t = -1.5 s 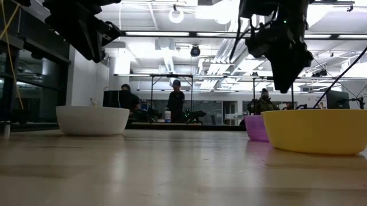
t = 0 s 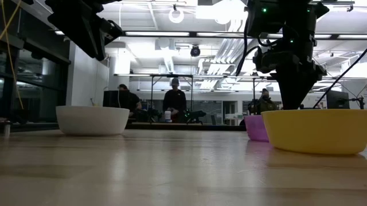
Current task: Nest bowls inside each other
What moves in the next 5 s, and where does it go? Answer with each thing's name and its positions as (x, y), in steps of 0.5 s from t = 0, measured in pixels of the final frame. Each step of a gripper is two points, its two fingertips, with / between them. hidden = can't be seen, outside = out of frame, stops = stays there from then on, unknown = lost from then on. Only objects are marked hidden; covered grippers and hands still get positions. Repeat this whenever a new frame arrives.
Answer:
translucent purple bowl: (274, 128) (275, 128) (275, 128) (275, 128) (275, 128) (277, 128) (273, 121) (254, 102) (235, 83) (227, 76) (227, 79)
yellow bowl: (319, 131) (319, 131) (319, 131) (319, 131) (319, 131) (325, 131) (335, 132) stops
robot's left gripper: (103, 46)/(97, 43) (102, 46)/(96, 43) (101, 46)/(95, 42) (102, 45)/(96, 41) (102, 45)/(96, 41) (102, 45)/(96, 41) (102, 45)/(96, 41) (99, 47)/(93, 43) (101, 48)/(95, 45) (117, 42)/(112, 39) (152, 46)/(148, 45)
robot's right gripper: (288, 110)/(293, 110) (289, 110)/(295, 111) (301, 123)/(307, 123) (291, 123)/(297, 123) (294, 123)/(297, 123) (298, 123)/(299, 123) (292, 123)/(292, 123) (276, 120)/(276, 120) (241, 86)/(241, 86) (239, 93)/(239, 93) (234, 83)/(234, 83)

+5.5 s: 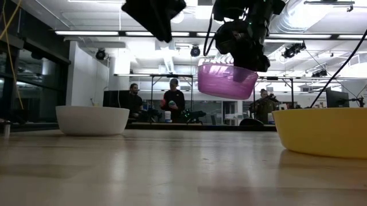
translucent purple bowl: (228, 81) (223, 82) (221, 81) (224, 81) (225, 85) (225, 80) (223, 79) (224, 77) (222, 75) (217, 73) (212, 76)
robot's left gripper: (170, 31)/(165, 30) (189, 34)/(184, 34) (191, 51)/(185, 51) (196, 49)/(191, 49) (194, 41)/(189, 41) (198, 45)/(192, 45) (200, 54)/(193, 54) (196, 57)/(195, 57) (195, 57)/(194, 57) (194, 57)/(194, 57) (191, 58)/(191, 58)
robot's right gripper: (236, 85)/(236, 85) (232, 92)/(232, 92) (228, 88)/(228, 88) (228, 87)/(228, 87) (232, 90)/(232, 90) (231, 87)/(231, 87) (229, 85)/(229, 85) (229, 85)/(229, 85) (227, 84)/(227, 85) (223, 82)/(225, 87) (218, 80)/(220, 84)

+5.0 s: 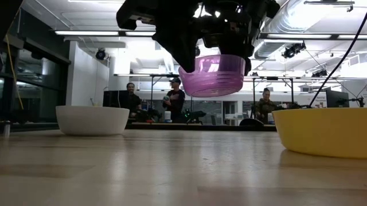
translucent purple bowl: (212, 76) (205, 78) (190, 78) (156, 73) (116, 80) (101, 99) (100, 108) (99, 110) (99, 111) (99, 114) hidden
robot's left gripper: (191, 58)/(191, 58) (188, 59)/(188, 59) (173, 60)/(173, 60) (145, 51)/(145, 51) (101, 61)/(101, 61) (85, 89)/(85, 89) (90, 94)/(88, 94) (90, 94)/(88, 94) (97, 83)/(95, 83) (96, 87)/(94, 87) (96, 88)/(94, 88)
robot's right gripper: (218, 80)/(220, 84) (226, 70)/(227, 75) (236, 33)/(237, 42) (248, 29)/(248, 38) (236, 20)/(237, 29) (226, 9)/(227, 19) (225, 8)/(226, 18) (226, 7)/(227, 18) (226, 7)/(227, 18) (228, 5)/(228, 16) outside/(229, 10)

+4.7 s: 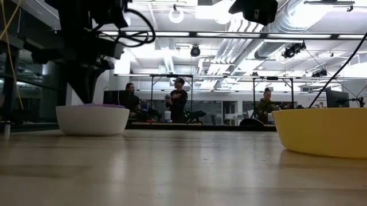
robot's left gripper: (90, 94)/(88, 94) (104, 80)/(102, 80) (112, 65)/(110, 64) (113, 44)/(110, 43) (105, 39)/(102, 38) (104, 40)/(101, 39) (104, 40)/(100, 39) (100, 38)/(96, 37) (100, 39)/(96, 37) (97, 40)/(93, 38) (97, 39)/(93, 37)
robot's right gripper: (229, 0)/(230, 12) outside/(228, 8) (253, 43)/(256, 51) (308, 60)/(312, 65) (347, 88)/(352, 89) (363, 104)/outside (366, 97)/outside (347, 98)/(351, 99) (343, 76)/(348, 78) (356, 91)/(362, 95) (357, 102)/(364, 106)

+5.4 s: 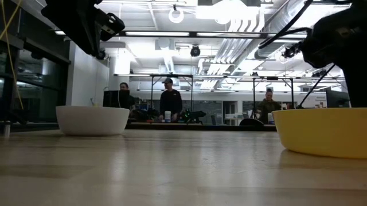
yellow bowl: (335, 132) (335, 132) (335, 132) (335, 132) (330, 132) (260, 100) (216, 93) (200, 91) (191, 89) stops
robot's left gripper: (97, 39)/(93, 37) (97, 39)/(93, 37) (97, 39)/(93, 37) (97, 39)/(93, 37) (97, 39)/(93, 37) (98, 41)/(94, 39) (113, 30)/(108, 28) (135, 40)/(131, 39) (155, 26)/(151, 26) (151, 33)/(147, 33) (153, 40)/(149, 39)
robot's right gripper: (361, 113)/outside (360, 123)/outside (355, 124)/(361, 126) (357, 124)/(360, 126) (349, 125)/(350, 125) (275, 108)/(275, 108) (229, 93)/(229, 93) (207, 94)/(207, 94) stops

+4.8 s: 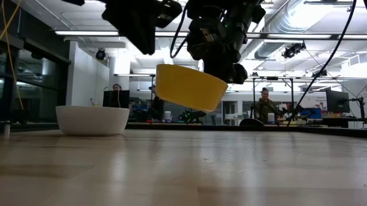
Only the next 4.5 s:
yellow bowl: (190, 88) (190, 88) (188, 85) (187, 83) (186, 82) (186, 80) (182, 79) (176, 82) (171, 86) (168, 86)
robot's left gripper: (152, 39)/(148, 39) (160, 37)/(151, 35) (167, 44)/(153, 43) (166, 49)/(153, 48) (160, 49)/(159, 48) (158, 46)/(158, 46) (155, 49)/(155, 49) (149, 54)/(149, 54) (145, 57)/(145, 57) (144, 56)/(144, 56)
robot's right gripper: (205, 94)/(205, 94) (205, 93)/(205, 93) (203, 92)/(203, 92) (202, 91)/(202, 91) (201, 91)/(201, 91) (201, 88)/(201, 89) (199, 84)/(203, 91) (201, 76)/(206, 87) (214, 78)/(219, 89) (221, 71)/(226, 84)

